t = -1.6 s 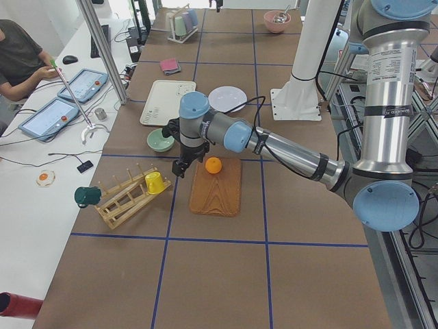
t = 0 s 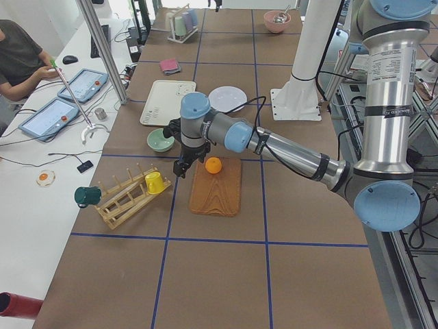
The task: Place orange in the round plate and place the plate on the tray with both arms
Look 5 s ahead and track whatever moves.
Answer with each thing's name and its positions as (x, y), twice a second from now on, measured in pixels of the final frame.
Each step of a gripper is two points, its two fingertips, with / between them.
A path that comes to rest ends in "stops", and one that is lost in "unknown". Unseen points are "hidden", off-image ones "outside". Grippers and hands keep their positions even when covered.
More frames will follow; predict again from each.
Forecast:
robot's left gripper: (183, 176)/(200, 162) (183, 178)/(200, 164) (184, 176)/(201, 162) (193, 167)/(207, 153) (202, 162)/(214, 149) (207, 162)/(219, 150) (207, 166)/(218, 154) (209, 167)/(220, 155) stops

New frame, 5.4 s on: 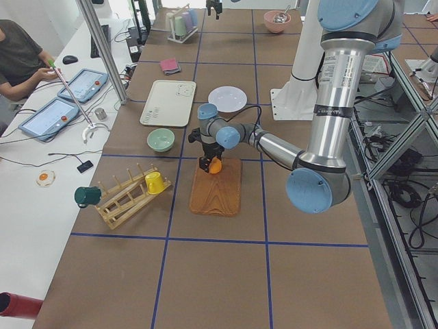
orange: (214, 165) (214, 165) (214, 156) (216, 120) (219, 104) (222, 101) (225, 99) stops
robot's left gripper: (207, 172)/(219, 161) (208, 171)/(219, 161) (209, 162)/(218, 153) (209, 125)/(216, 116) (216, 102)/(221, 93) (218, 98)/(223, 90) (223, 101)/(228, 94) (224, 102)/(228, 95) (223, 104)/(228, 96) (223, 102)/(228, 93) (221, 106)/(228, 95)

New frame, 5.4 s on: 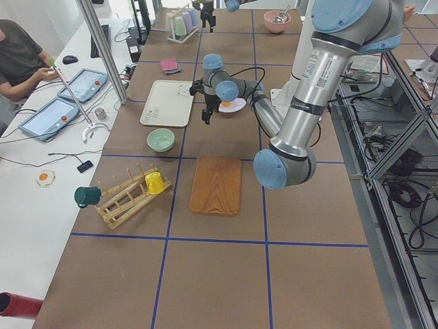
robot's left gripper: (208, 123)/(217, 112) (195, 151)/(206, 139) (181, 172)/(195, 159) (179, 180)/(192, 166) stops
robot's right gripper: (210, 32)/(204, 28) (214, 52)/(208, 47) (221, 71)/(217, 67) (224, 75)/(222, 73) (226, 77)/(225, 77) (225, 77)/(227, 79) (224, 75)/(227, 80) (224, 77)/(229, 82) (227, 80)/(232, 84) stops

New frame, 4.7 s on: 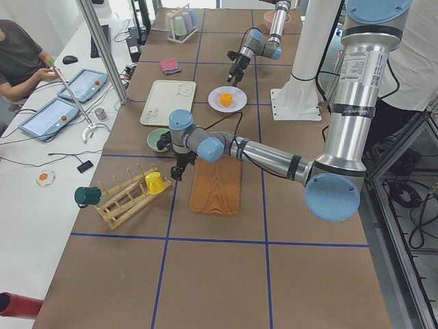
orange: (226, 99) (226, 99) (226, 99) (226, 99) (225, 99) (225, 99) (225, 99) (220, 97) (210, 96) (193, 97) (177, 98)
round white plate: (227, 99) (227, 99) (227, 99) (227, 99) (227, 99) (227, 99) (227, 99) (224, 96) (217, 94) (200, 96) (184, 97)
robot's left gripper: (180, 180)/(192, 165) (180, 179)/(192, 164) (180, 177)/(192, 163) (181, 177)/(194, 163) (183, 177)/(195, 163) (183, 177)/(195, 163) (183, 176)/(195, 162) (183, 174)/(195, 160) (183, 174)/(195, 159) stops
robot's right gripper: (228, 82)/(233, 86) (228, 82)/(233, 87) (228, 85)/(232, 90) (228, 88)/(232, 92) (229, 90)/(231, 92) (229, 89)/(230, 91) (228, 89)/(230, 90) (227, 87)/(227, 87) (223, 81)/(224, 81) (207, 78)/(207, 79) (189, 87)/(189, 87)

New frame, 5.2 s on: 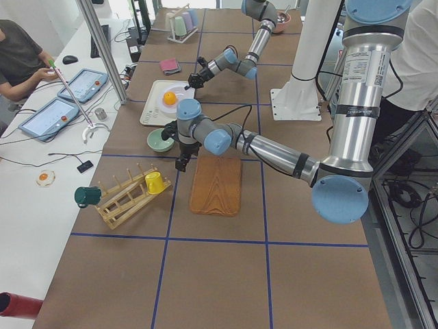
robot's right gripper: (185, 89)/(185, 90) (183, 90)/(184, 91) (182, 88)/(187, 92) (188, 81)/(195, 89) (198, 80)/(202, 84) (192, 70)/(192, 68) (195, 44)/(191, 40) (202, 33)/(197, 28) (203, 21)/(197, 16) (208, 19)/(202, 14) (208, 19)/(203, 14)

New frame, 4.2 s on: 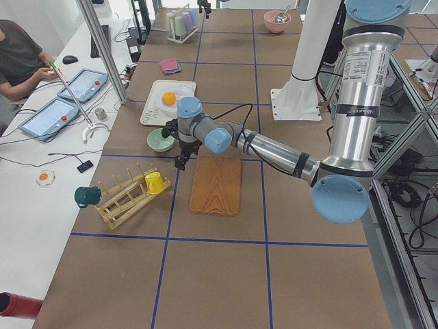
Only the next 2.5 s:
robot's left gripper: (183, 169)/(195, 155) (181, 171)/(195, 157) (175, 179)/(192, 167) stops

